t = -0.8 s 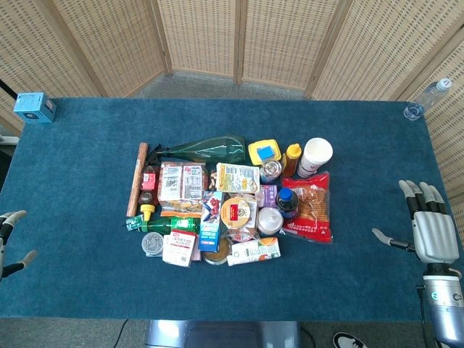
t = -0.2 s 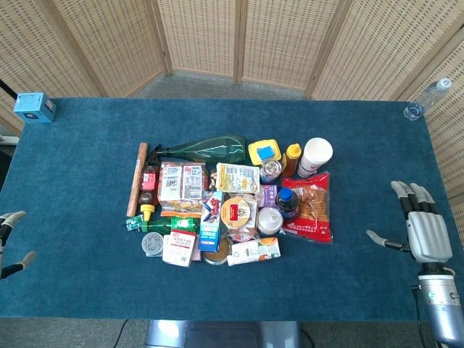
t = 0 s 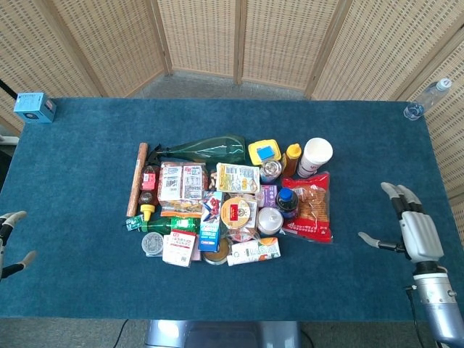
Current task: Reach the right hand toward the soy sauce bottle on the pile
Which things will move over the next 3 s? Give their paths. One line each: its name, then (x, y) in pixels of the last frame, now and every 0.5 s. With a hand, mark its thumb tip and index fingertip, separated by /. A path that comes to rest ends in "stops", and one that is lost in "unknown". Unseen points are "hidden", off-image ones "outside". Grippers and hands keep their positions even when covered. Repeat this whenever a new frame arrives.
dark soy sauce bottle with blue cap: (287, 204) (287, 204) (287, 204) (287, 204) (287, 205) (297, 202) (312, 195)
left robot hand: (35, 252)/(27, 212) (31, 254)/(21, 214) (28, 255)/(17, 216) (24, 256)/(13, 217) (21, 258)/(8, 220) stops
right robot hand: (359, 233)/(382, 183) (331, 231)/(344, 181) (309, 230)/(315, 180) (295, 228)/(299, 179) (287, 223)/(290, 182) (297, 215)/(297, 184) (310, 206)/(314, 178)

